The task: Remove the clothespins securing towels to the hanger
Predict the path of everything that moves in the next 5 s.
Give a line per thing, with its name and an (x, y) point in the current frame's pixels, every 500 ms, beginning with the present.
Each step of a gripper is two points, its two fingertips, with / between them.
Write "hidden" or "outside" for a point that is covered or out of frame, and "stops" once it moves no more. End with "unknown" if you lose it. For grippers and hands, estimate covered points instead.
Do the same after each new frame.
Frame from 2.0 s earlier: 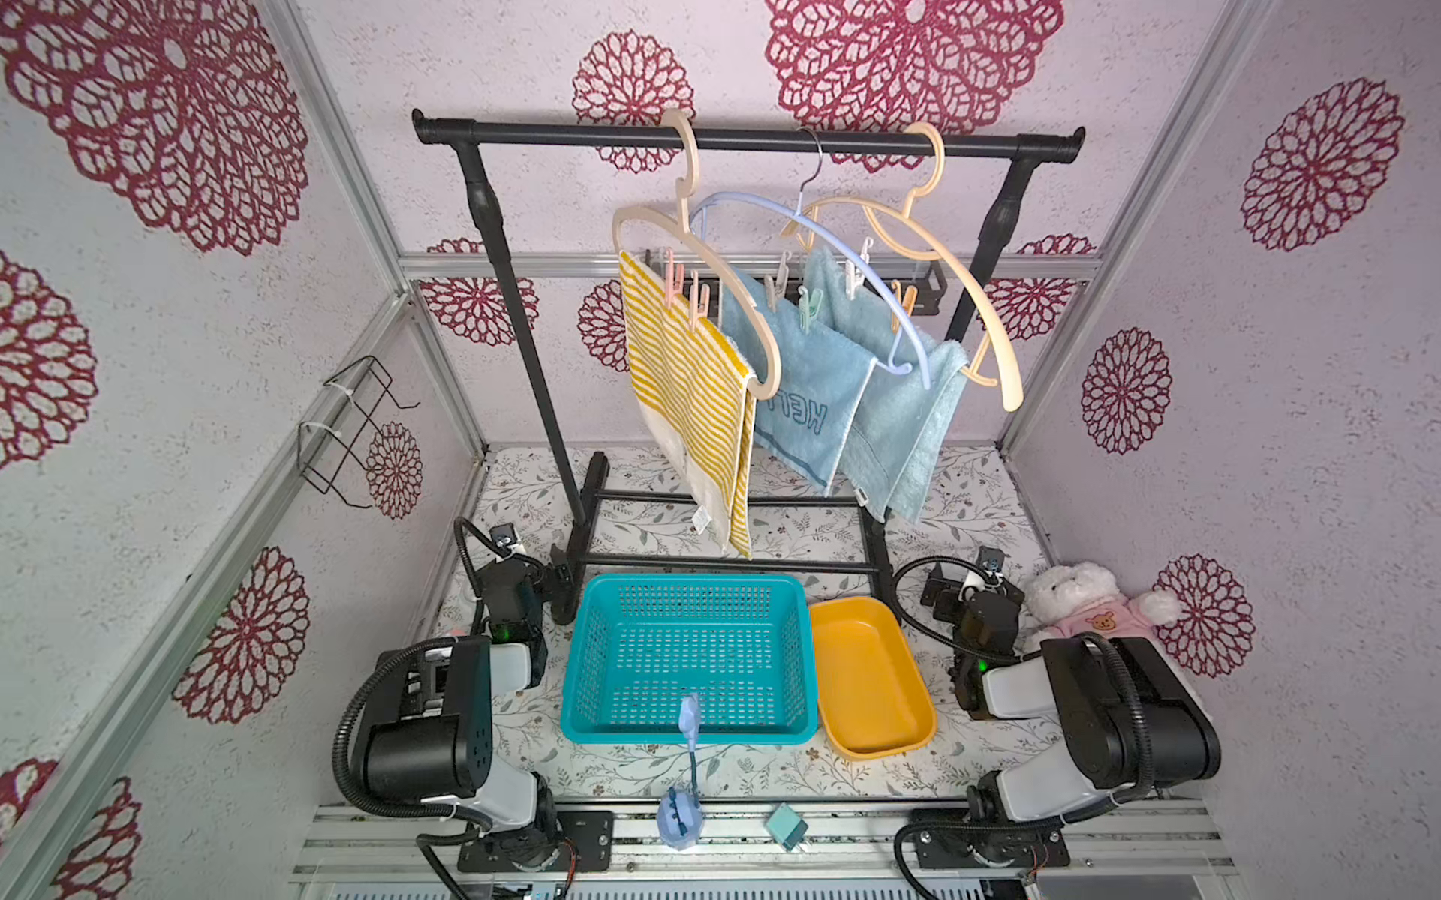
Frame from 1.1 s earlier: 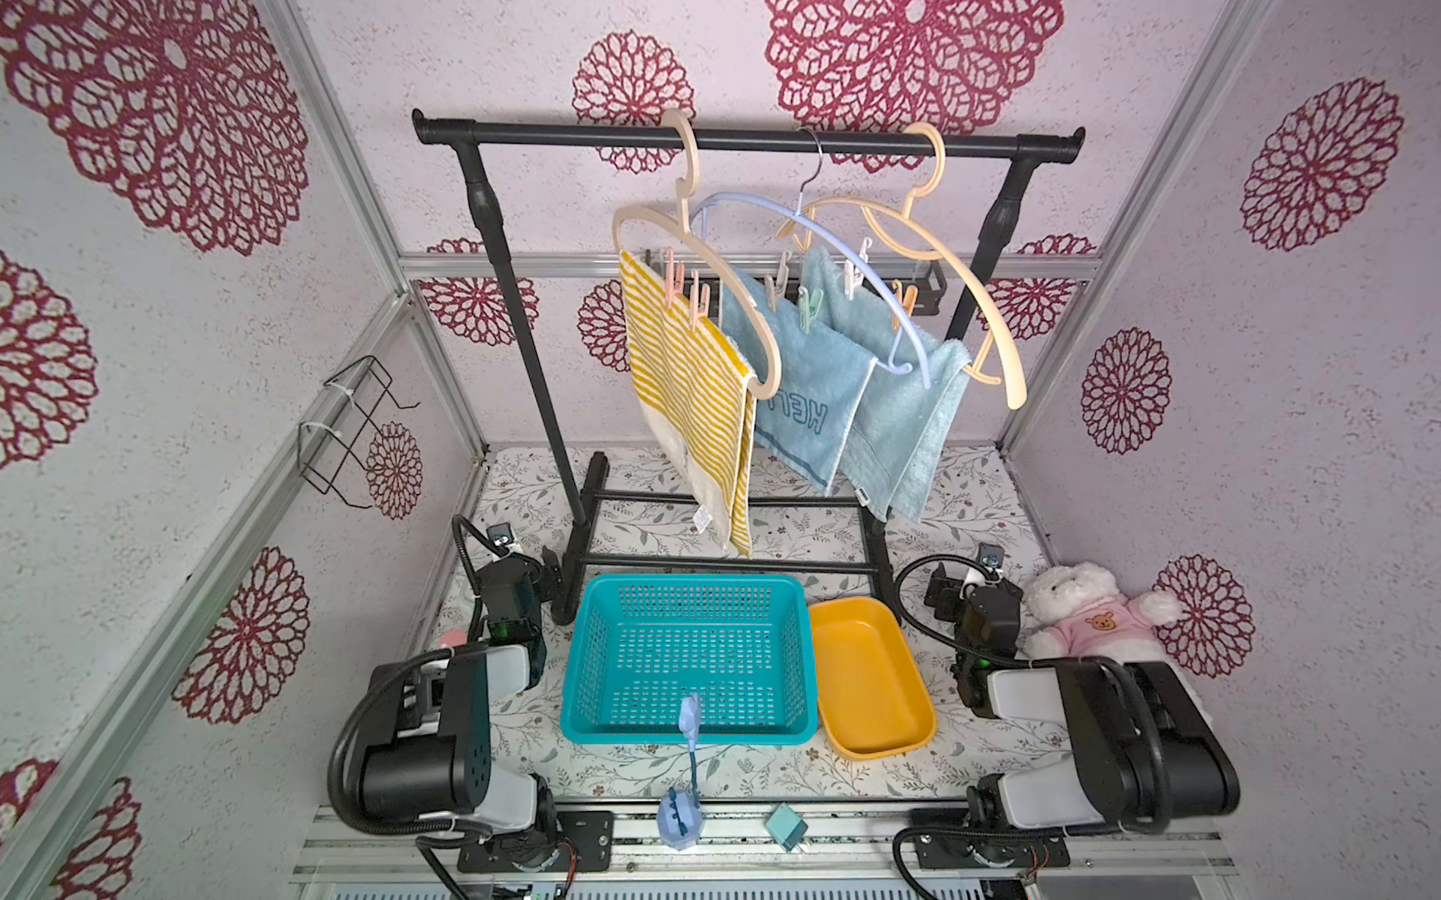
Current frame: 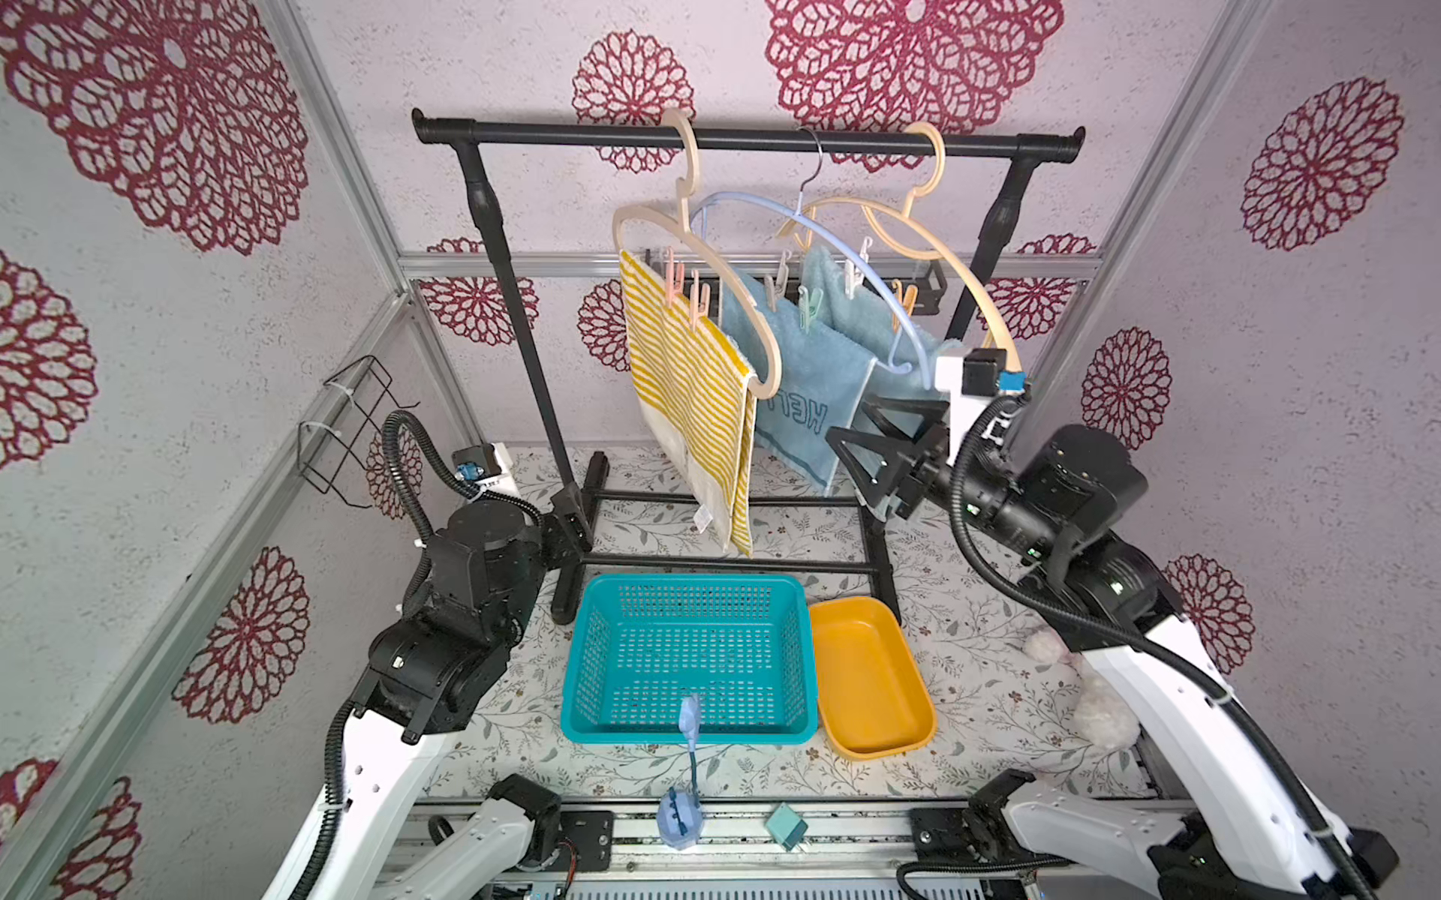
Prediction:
beige hanger: (694, 265) (694, 265) (688, 265) (668, 263) (659, 261) (661, 247) (676, 245) (696, 301) (693, 392) (688, 444) (694, 441)
yellow striped towel: (691, 400) (691, 400) (688, 400) (675, 399) (665, 404) (672, 387) (683, 389) (703, 435) (708, 509) (709, 559) (709, 563)
pale peach clothespin: (702, 299) (702, 299) (697, 301) (678, 306) (671, 308) (676, 292) (692, 292) (711, 345) (713, 426) (707, 475) (702, 474)
pink clothespin: (673, 277) (673, 277) (667, 279) (648, 284) (638, 287) (641, 271) (653, 269) (668, 321) (666, 408) (657, 468) (650, 474)
robot's left gripper: (520, 503)/(575, 488) (535, 504)/(591, 492) (540, 503)/(596, 494) (549, 506)/(604, 497) (551, 506)/(606, 497) (554, 507)/(607, 499) (557, 507)/(609, 498) (556, 504)/(608, 497) (565, 491)/(622, 498) (578, 454)/(640, 478) (610, 390)/(667, 420)
robot's right gripper: (827, 431)/(860, 404) (743, 335)/(785, 307) (711, 332)/(741, 314) (730, 327)/(735, 324) (732, 323)/(737, 321) (742, 309)/(747, 307) (766, 306)/(771, 303) (808, 354)/(813, 351) (810, 447)/(814, 444) (813, 470)/(816, 467) (796, 474)/(797, 471)

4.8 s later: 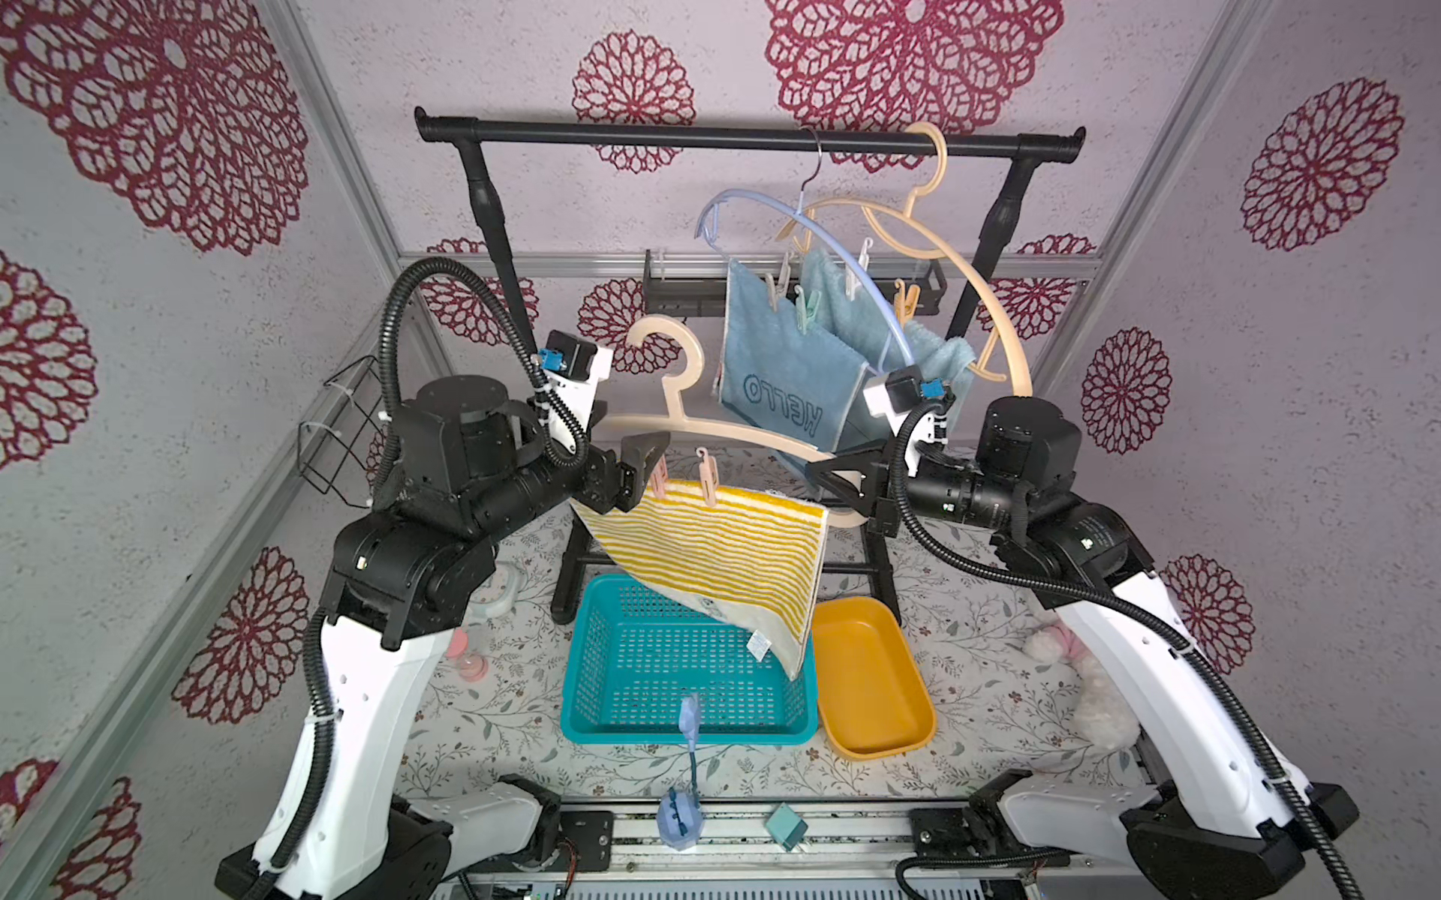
beige hanger: (698, 445) (689, 436) (676, 448) (671, 464) (672, 482) (673, 492) (673, 500) (664, 504) (655, 508) (663, 506) (676, 507)
yellow striped towel: (716, 565) (700, 560) (684, 581) (676, 585) (678, 596) (681, 609) (682, 614) (673, 611) (664, 608) (668, 609) (672, 617)
pale peach clothespin: (707, 477) (696, 470) (693, 483) (689, 500) (685, 518) (686, 528) (689, 533) (685, 526) (681, 519) (697, 518) (715, 526)
pink clothespin: (657, 475) (642, 472) (635, 487) (631, 506) (630, 523) (632, 532) (635, 538) (636, 541) (637, 544) (648, 542) (663, 543)
robot's left gripper: (605, 407)/(664, 436) (606, 381)/(665, 415) (590, 379)/(652, 419) (632, 404)/(682, 440) (665, 414)/(690, 431) (669, 445)/(685, 456) (673, 455)/(676, 457) (680, 462)/(684, 465) (672, 456)/(676, 460) (685, 455)/(689, 459) (708, 466)/(711, 470)
robot's right gripper: (806, 469)/(808, 466) (808, 455)/(809, 452) (817, 451)/(818, 447) (799, 484)/(799, 481) (792, 493)/(793, 491) (789, 508)/(789, 505) (793, 507)/(793, 504) (817, 508)/(823, 486) (845, 524)/(852, 495) (769, 566)/(772, 536) (737, 537)/(747, 506)

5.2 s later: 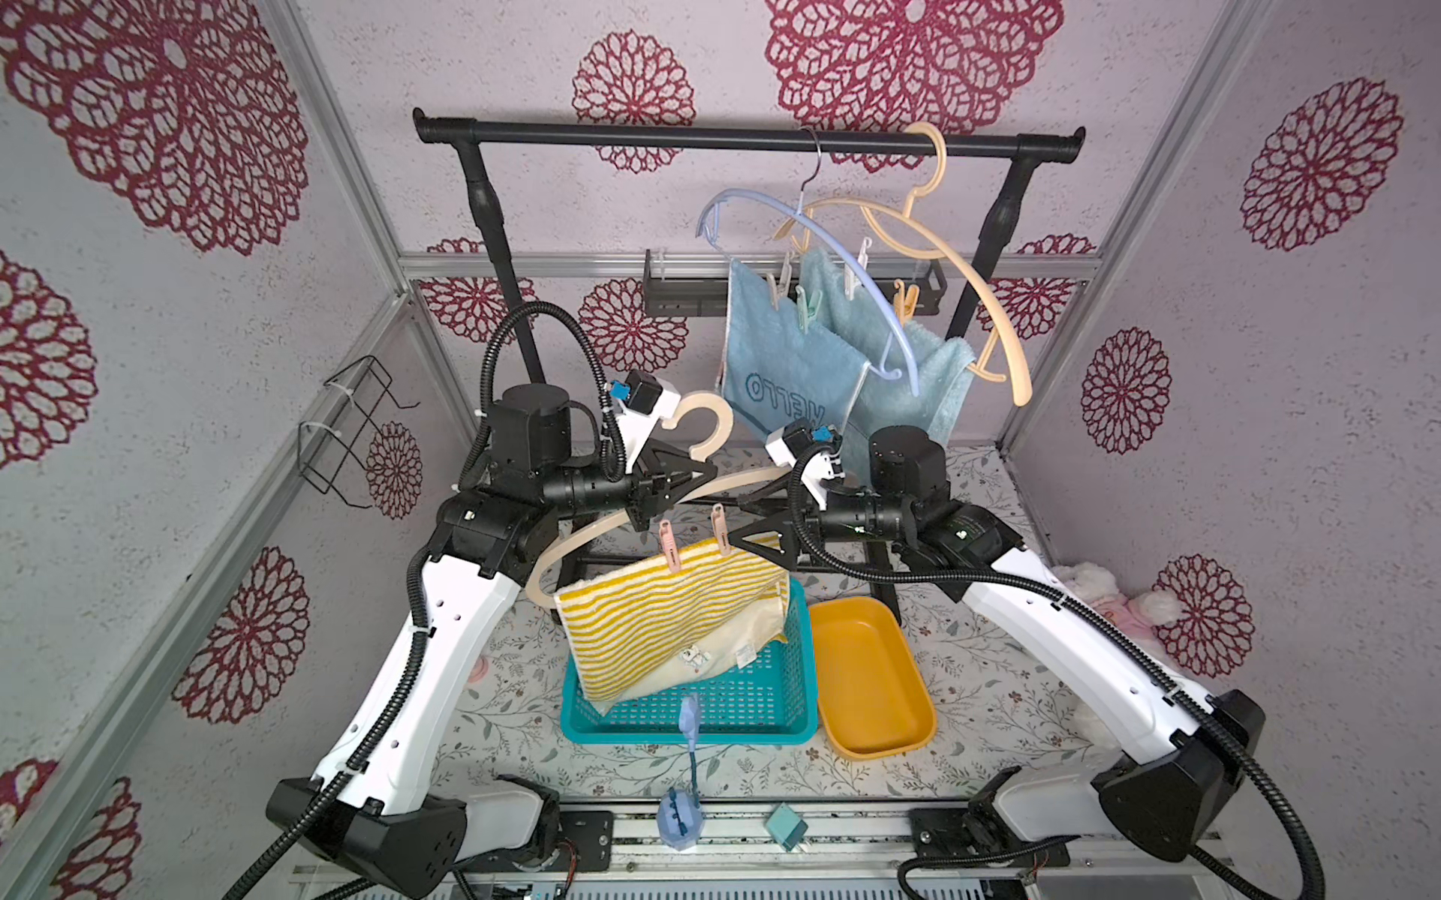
beige hanger: (680, 508) (682, 506) (686, 501) (694, 500) (694, 506) (695, 511) (697, 516) stops
pale peach clothespin: (720, 529) (719, 522) (726, 520) (734, 523) (736, 528) (737, 536) (738, 544) stops
pink clothespin: (669, 544) (669, 542) (675, 540) (684, 541) (684, 548) (684, 555) stops
robot's left gripper: (712, 468)/(715, 471) (715, 464)/(717, 468) (719, 456)/(721, 459) (730, 458)/(733, 461) (733, 463)/(735, 467) (733, 473)/(736, 476) stops
robot's right gripper: (729, 538)/(739, 506) (723, 541)/(735, 509) (728, 537)/(742, 503) (716, 538)/(732, 504) (716, 548)/(728, 516) (721, 559)/(727, 531) (728, 561)/(728, 538) stops

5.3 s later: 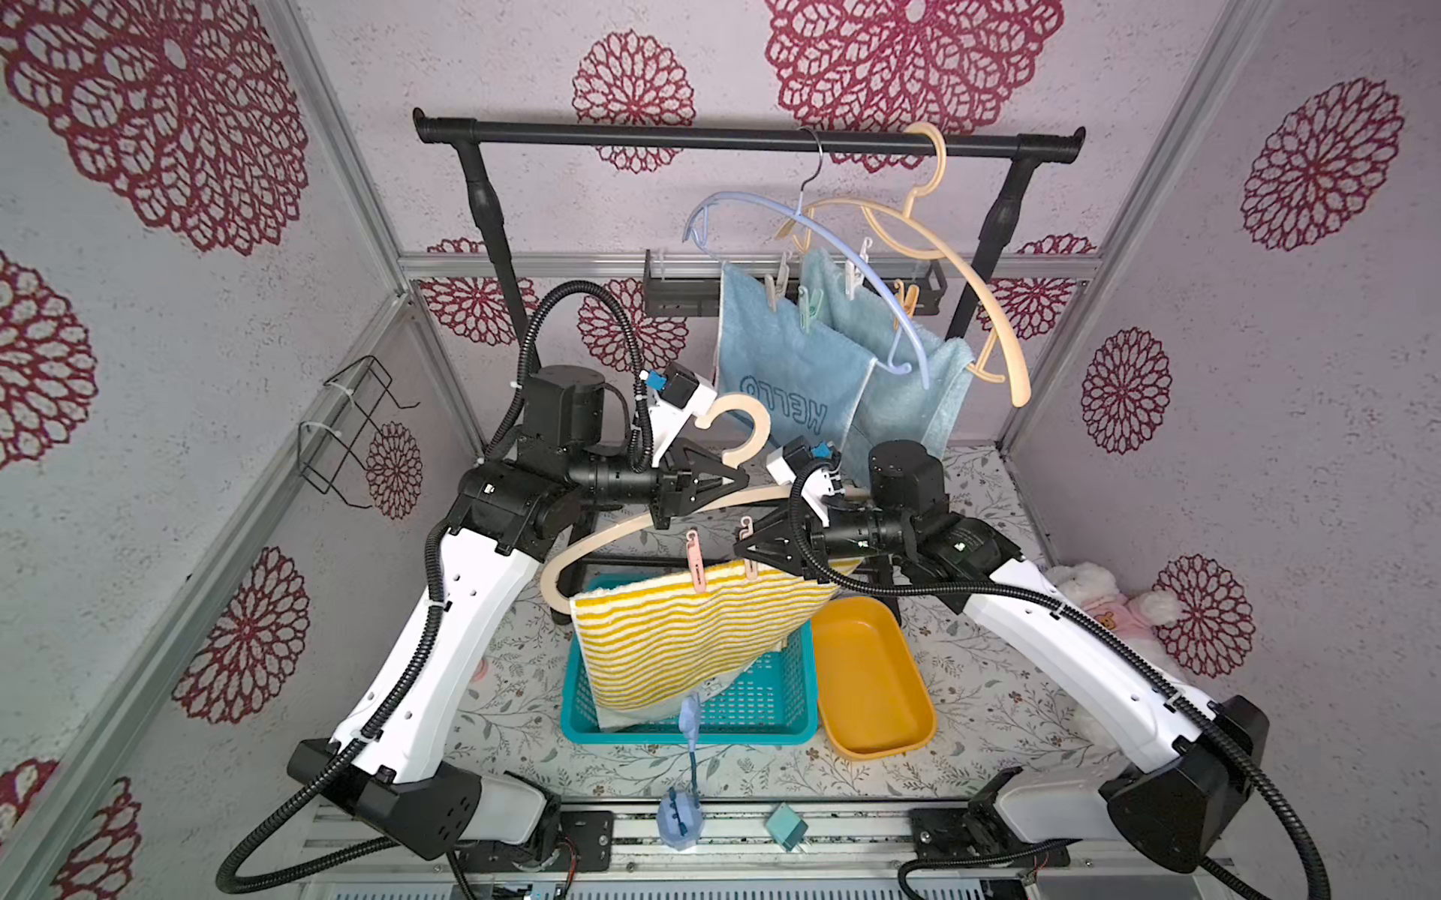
yellow striped towel: (687, 637) (692, 635) (697, 631) (698, 628) (706, 626) (707, 625) (711, 625) (715, 624) (716, 622) (704, 617) (692, 612)
pale peach clothespin: (748, 547) (750, 541) (756, 534) (759, 529) (765, 527) (768, 524) (772, 521) (776, 518) (785, 524) (817, 566) (849, 609)
robot's left gripper: (744, 479)/(746, 483) (746, 478)/(748, 481) (748, 478)/(750, 482) (749, 479)/(751, 483) (749, 474)/(751, 478) (748, 472)/(751, 476) (749, 470)/(751, 474) (750, 469)/(753, 473) (739, 478)/(742, 481) (722, 488)/(726, 490) (699, 462)/(703, 464)
robot's right gripper: (737, 546)/(739, 537) (739, 538)/(742, 530) (745, 530)/(749, 522) (748, 524)/(752, 516) (753, 520)/(759, 512) (756, 517)/(761, 509) (761, 513)/(766, 506) (764, 511)/(769, 504) (788, 480)/(793, 473) (817, 465)/(824, 458) (847, 563)/(854, 560)

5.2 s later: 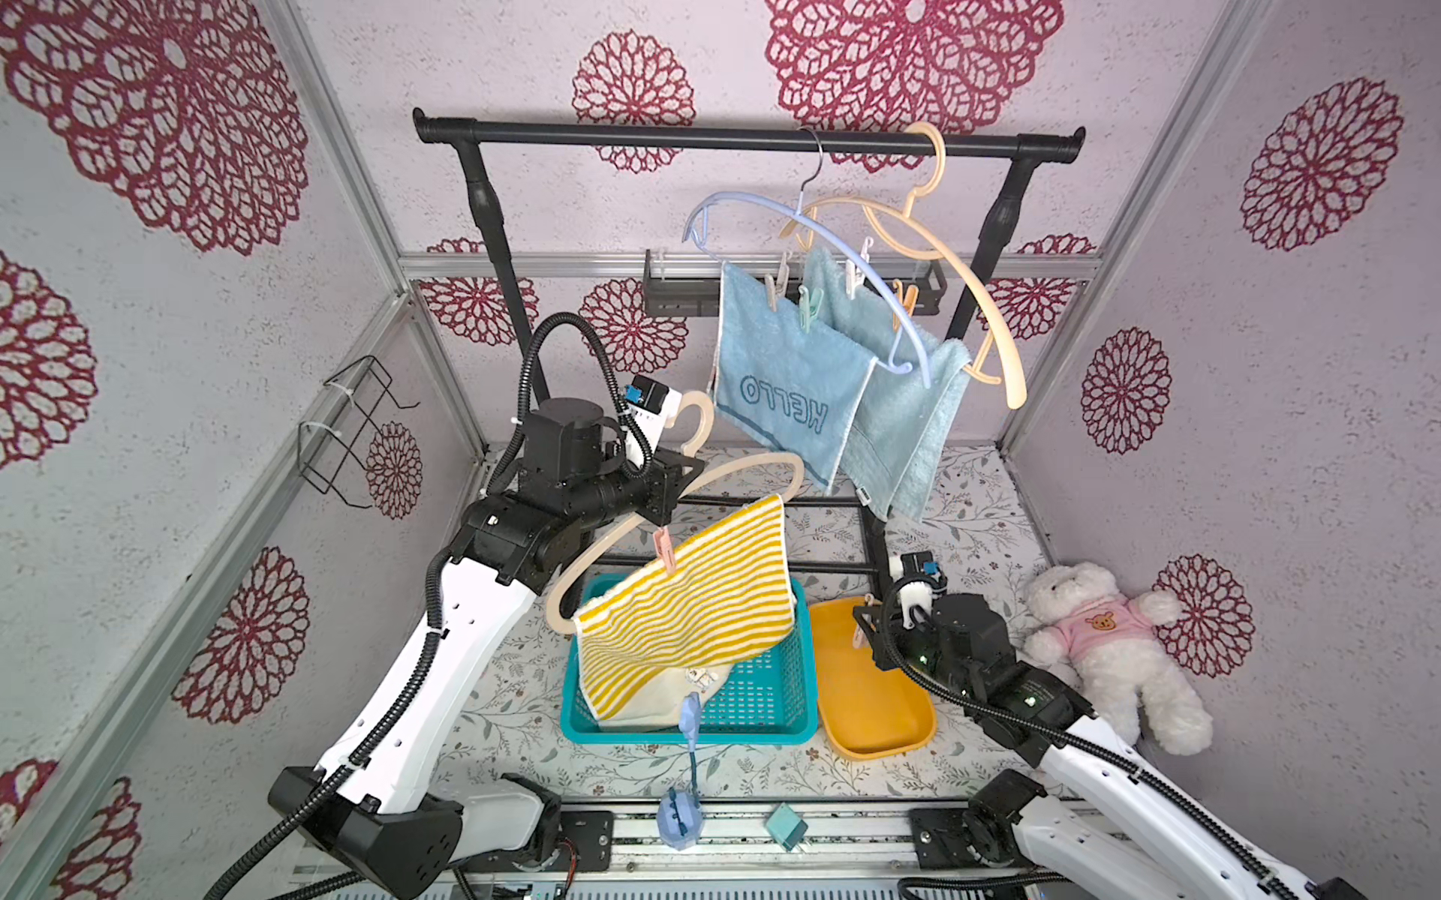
beige hanger: (673, 515) (677, 517) (684, 521) (702, 533) (712, 549) (707, 544) (707, 542) (707, 542) (712, 540) (716, 539) (726, 535)
yellow striped towel: (687, 610) (687, 610) (689, 614) (687, 628) stops
pale peach clothespin: (862, 625) (868, 648) (859, 652) stops
pink clothespin: (666, 549) (668, 551) (671, 555) (680, 571) (682, 585) (673, 578) (671, 571) (669, 568) (670, 558) (675, 556) (684, 548)
robot's left gripper: (696, 463)/(700, 465) (700, 465)/(705, 467) (705, 469)/(709, 471) (727, 493)/(730, 496) (735, 512)/(737, 516) (726, 509)/(727, 514) (723, 506)/(724, 510) (722, 503)/(723, 508) (720, 496)/(722, 501) (668, 445)/(702, 490) (669, 518)/(695, 551)
robot's right gripper: (857, 612)/(865, 611) (869, 649)/(879, 650) (857, 635)/(889, 638) (822, 561)/(849, 549) (784, 517)/(802, 488) (758, 537)/(771, 506) (746, 529)/(754, 504) (746, 531)/(749, 514) (745, 529)/(745, 525) (746, 532)/(746, 528) (757, 526)/(758, 522)

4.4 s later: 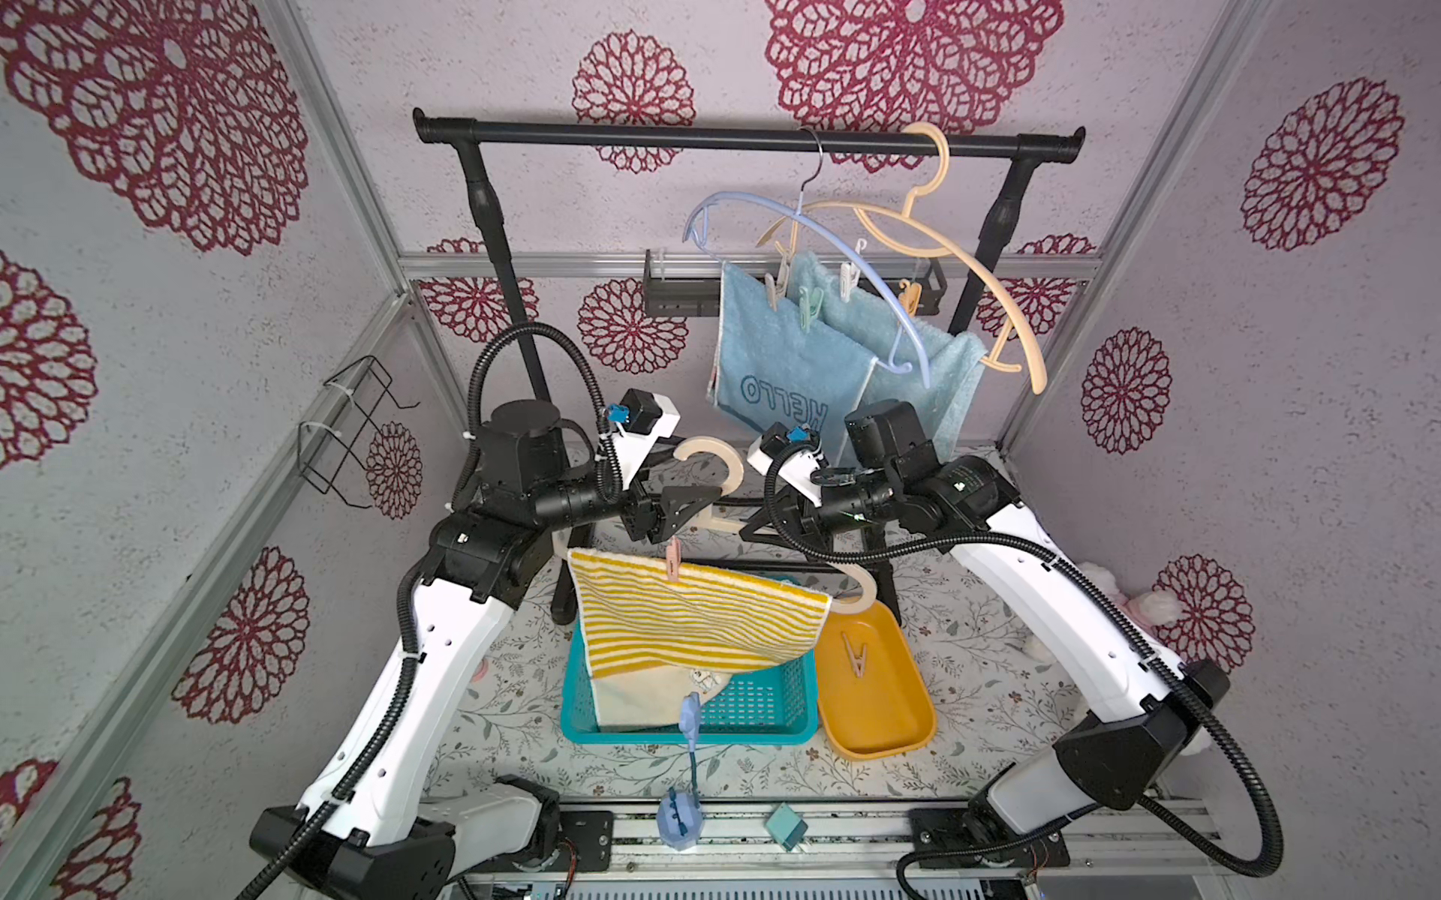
robot's left gripper: (689, 445)/(717, 491) (659, 501)/(687, 539) (661, 535)/(689, 562) (670, 523)/(698, 548) (691, 527)/(715, 553) (697, 539)/(711, 557) (693, 549)/(705, 568) (693, 560)/(700, 573) (693, 562)/(698, 571) (692, 550)/(697, 559) (697, 546)/(703, 557)

